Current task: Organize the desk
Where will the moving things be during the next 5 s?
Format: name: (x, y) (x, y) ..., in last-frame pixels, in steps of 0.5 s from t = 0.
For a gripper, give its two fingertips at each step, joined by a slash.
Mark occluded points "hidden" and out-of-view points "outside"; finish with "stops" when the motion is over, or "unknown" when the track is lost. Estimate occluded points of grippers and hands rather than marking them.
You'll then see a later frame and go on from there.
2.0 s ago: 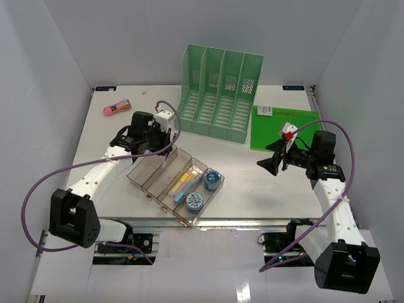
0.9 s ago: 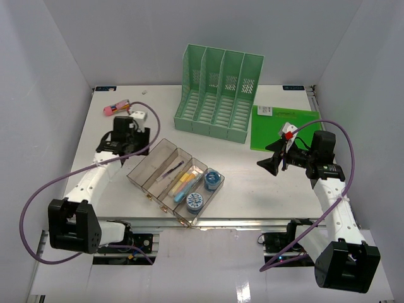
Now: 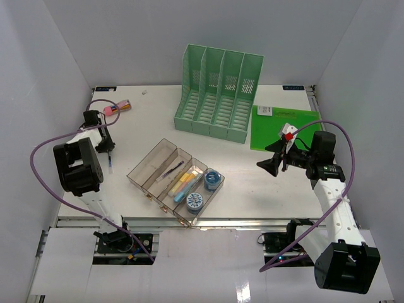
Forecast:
blue pen: (110, 162) (112, 161) (120, 140) (155, 153) (164, 168) (172, 175) stops
robot's left gripper: (106, 150)/(110, 149) (109, 149)/(109, 149) (113, 129)/(113, 129) (167, 134)/(167, 134) (176, 153)/(176, 153) (167, 152)/(179, 157) (126, 125)/(136, 113) (127, 124)/(128, 108) (116, 119)/(114, 102) (116, 109)/(114, 99) (119, 108)/(119, 100)

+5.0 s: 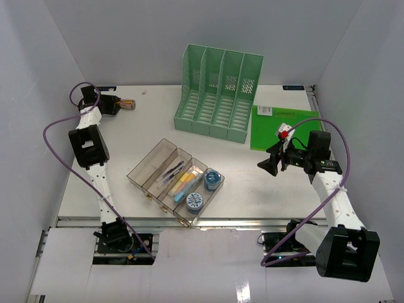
pink-capped marker tube: (121, 104) (116, 121) (112, 133) (119, 131) (127, 129) (142, 129) (152, 154) (153, 161) stops
robot's left gripper: (120, 108)/(120, 100) (112, 125)/(117, 120) (109, 134)/(116, 130) (111, 140)/(121, 137) (114, 144)/(122, 141) (143, 127)/(152, 127) (153, 151)/(162, 155) (146, 149)/(161, 157) (151, 139)/(170, 146) (157, 146)/(175, 154) (156, 144)/(174, 153)
robot's right gripper: (257, 164)/(266, 151) (257, 164)/(266, 150) (257, 164)/(265, 150) (257, 164)/(266, 150) (258, 164)/(266, 150) (258, 164)/(266, 150) (258, 164)/(266, 150) (258, 164)/(267, 150) (262, 174)/(269, 155) (283, 140)/(294, 126) (280, 127)/(297, 123)

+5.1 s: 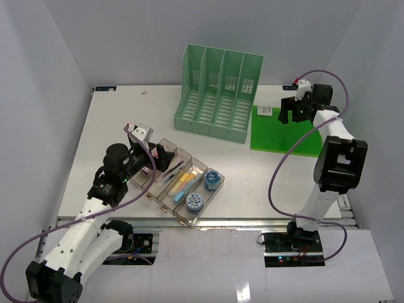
green plastic folder: (286, 131) (286, 131) (286, 134) (287, 148) (289, 169) stops
robot's left gripper: (156, 144)/(174, 153) (157, 145)/(175, 154) (157, 146)/(175, 154) (159, 146)/(176, 155) (176, 150)/(188, 160) (217, 161)/(229, 166) (248, 150)/(263, 146) (248, 151)/(262, 147) (247, 154)/(259, 150) stops
robot's right gripper: (279, 119)/(295, 115) (279, 102)/(292, 101) (279, 106)/(290, 106) (276, 126)/(286, 126) (273, 152)/(281, 150) (269, 153)/(281, 149) (294, 145)/(309, 144) (298, 151)/(311, 150) stops

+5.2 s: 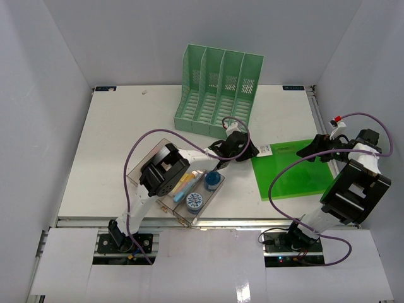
green plastic folder: (292, 169) (295, 169) (295, 169) (295, 169) (295, 169) (295, 169) (294, 169) (288, 170) (284, 170) stops
robot's left gripper: (249, 154)/(258, 151) (253, 154)/(253, 154) (252, 155)/(256, 154) (245, 158)/(255, 156) (246, 161)/(257, 161) (246, 163)/(256, 163) (245, 164)/(256, 164) (246, 164)/(257, 163) (244, 161)/(256, 160) (241, 156)/(254, 155) (243, 156)/(251, 155)
robot's right gripper: (297, 152)/(309, 151) (296, 153)/(308, 152) (298, 155)/(310, 153) (319, 152)/(339, 154) (320, 151)/(338, 155) (316, 154)/(333, 158) (313, 158)/(331, 162) (312, 159)/(325, 161) (306, 158)/(318, 159) stops

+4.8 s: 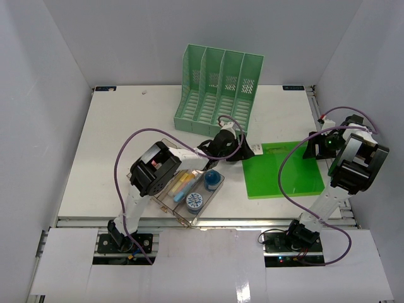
green plastic folder: (281, 170) (282, 171) (282, 171) (278, 173) (278, 175) (276, 175) (275, 175) (274, 177) (273, 175) (280, 167) (280, 153)
robot's left gripper: (242, 156)/(254, 154) (246, 158)/(246, 158) (244, 160)/(244, 160) (242, 159)/(242, 159) (242, 161)/(242, 161) (241, 160)/(241, 160) (240, 159)/(240, 159) (240, 159)/(240, 159) (240, 154)/(242, 157) (236, 131)/(248, 141) (224, 142)/(235, 153)
robot's right gripper: (303, 157)/(315, 158) (304, 158)/(317, 159) (302, 158)/(317, 158) (297, 150)/(308, 143) (266, 152)/(262, 133) (259, 153)/(253, 135) (259, 160)/(251, 144) (255, 160)/(252, 153) (256, 156)/(255, 152) (263, 147)/(263, 145) (267, 133)/(267, 132)

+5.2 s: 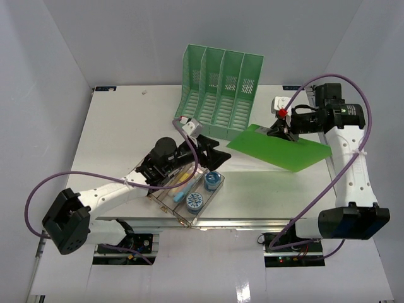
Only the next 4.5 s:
green plastic folder: (279, 148) (266, 116) (251, 112) (245, 124) (239, 127) (229, 116) (201, 65) (197, 61) (199, 67) (202, 69)
robot's left gripper: (220, 143)/(231, 155) (206, 150)/(218, 162) (208, 138)/(219, 151) (221, 140)/(223, 154) (227, 139)/(227, 144) (220, 138)/(220, 138) (197, 84)/(197, 84) (189, 84)/(189, 84) (198, 84)/(198, 84) (200, 87)/(200, 87)
robot's right gripper: (267, 133)/(267, 132) (267, 98)/(268, 97) (267, 83)/(267, 82) (264, 100)/(264, 99) (262, 105)/(262, 105) (263, 112)/(274, 92) (273, 137)/(292, 129) (275, 145)/(295, 137) stops

